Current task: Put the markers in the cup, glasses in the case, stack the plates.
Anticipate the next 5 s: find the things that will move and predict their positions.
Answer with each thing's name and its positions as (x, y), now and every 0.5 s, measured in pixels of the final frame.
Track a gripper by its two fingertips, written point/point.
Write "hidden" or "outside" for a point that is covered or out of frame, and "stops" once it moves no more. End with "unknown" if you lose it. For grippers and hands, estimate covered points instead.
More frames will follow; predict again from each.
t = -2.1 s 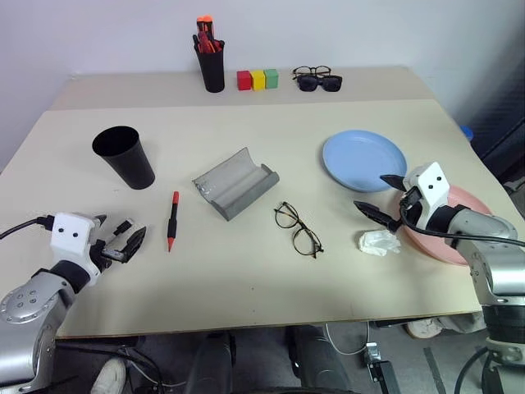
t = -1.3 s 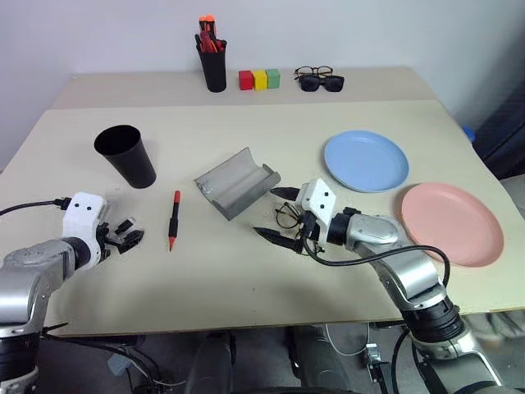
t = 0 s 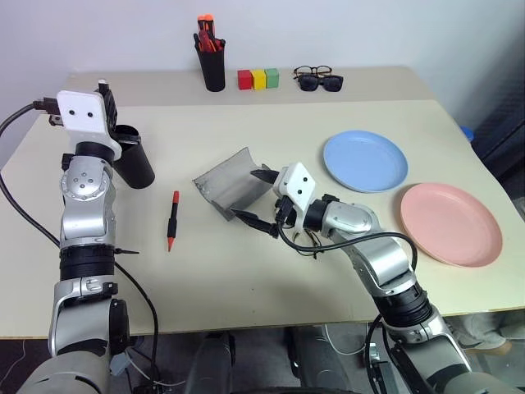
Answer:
black and white marker: (104, 100) hidden (136, 153) hidden hidden (136, 153) stops
red and black marker: (172, 221) (172, 221) (172, 221) (163, 153) (123, 85) hidden hidden hidden (129, 150) stops
gray glasses case: (236, 185) (236, 185) (236, 185) (236, 185) (236, 185) (236, 185) (238, 185) (241, 184) (244, 184) (231, 206) (229, 210)
left gripper: (101, 85)/(109, 88) (122, 124)/(163, 135) (156, 186)/(189, 192) (155, 140)/(172, 139) (115, 66)/(123, 65) (84, 88)/(108, 89) (119, 128)/(148, 130) (177, 168)/(194, 171) (235, 208)/(240, 213) (229, 210)/(231, 239) (204, 204)/(213, 234)
right gripper: (230, 209)/(250, 172) (232, 210)/(252, 173) (236, 216)/(253, 177) (236, 218)/(252, 178) (232, 214)/(249, 175) (230, 212)/(247, 173) (238, 211)/(255, 172) (251, 209)/(268, 171) (263, 207)/(281, 170) (289, 237)/(305, 206) (280, 226)/(294, 204)

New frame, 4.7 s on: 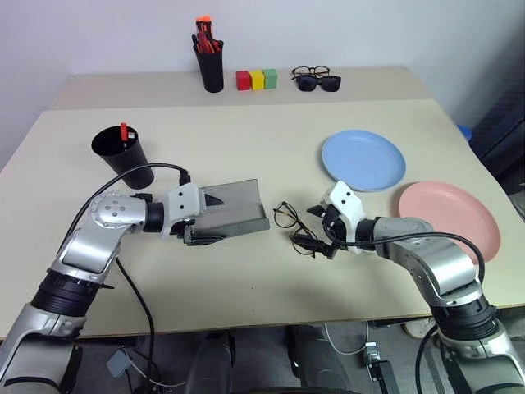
thin round-framed eyeglasses: (298, 229) (300, 230) (302, 231) (303, 230) (304, 229) (304, 228) (305, 227) (302, 223) (290, 203) (232, 197) (231, 214)
left gripper: (224, 204)/(226, 237) (190, 204)/(204, 232) (157, 205)/(181, 227) (164, 213)/(187, 237) (170, 217)/(192, 241) (176, 220)/(197, 245) (185, 222)/(204, 249) (189, 221)/(208, 250) (171, 216)/(193, 241) (148, 215)/(174, 236) (147, 205)/(170, 221)
right gripper: (289, 237)/(306, 210) (275, 219)/(285, 200) (260, 201)/(265, 190) (278, 209)/(285, 190) (285, 206)/(290, 193) (292, 202)/(295, 196) (296, 217)/(304, 207) (296, 226)/(307, 216) (291, 201)/(298, 194) (232, 194)/(237, 188) (226, 215)/(231, 209)

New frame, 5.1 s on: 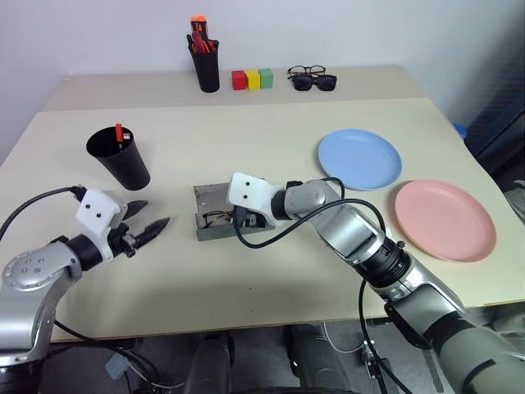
gray glasses case: (233, 210) (234, 210) (236, 215) (244, 234) (246, 239) stops
blue plate: (364, 161) (364, 161) (364, 161) (364, 161) (367, 160) (388, 160) (422, 191) (457, 222) (460, 227) stops
crumpled white tissue: hidden (379, 242) (379, 242) (379, 242) (379, 242) (379, 242) (380, 242) (381, 242) (395, 234) (394, 234) (396, 219)
left gripper: (148, 202)/(170, 218) (204, 166)/(212, 170) (219, 177)/(224, 181) (231, 208)/(235, 215) (237, 214)/(240, 223) (244, 205)/(249, 214) (256, 207)/(261, 216) (268, 209)/(274, 218) (241, 209)/(246, 217) (240, 202)/(245, 210) (245, 199)/(251, 207)
right gripper: (230, 220)/(234, 213) (265, 226)/(271, 202) (281, 225)/(292, 197) (288, 216)/(300, 191) (332, 191)/(346, 179) (356, 191)/(363, 182) (362, 220)/(370, 207) (369, 250)/(377, 231) (421, 195)/(427, 186) (387, 236)/(401, 218) (390, 219)/(397, 210)

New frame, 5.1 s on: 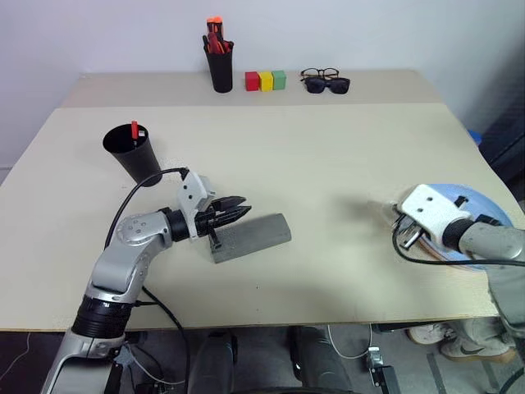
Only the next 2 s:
crumpled white tissue: (397, 216) (381, 231) (385, 231) (395, 223) (441, 219)
left gripper: (246, 199)/(252, 207) (249, 197)/(255, 205) (248, 198)/(253, 206) (240, 199)/(247, 208) (213, 198)/(220, 204)
right gripper: (393, 213)/(397, 207) (406, 213)/(427, 200) (371, 244)/(399, 217) (389, 227)/(396, 218) (445, 223)/(451, 211)

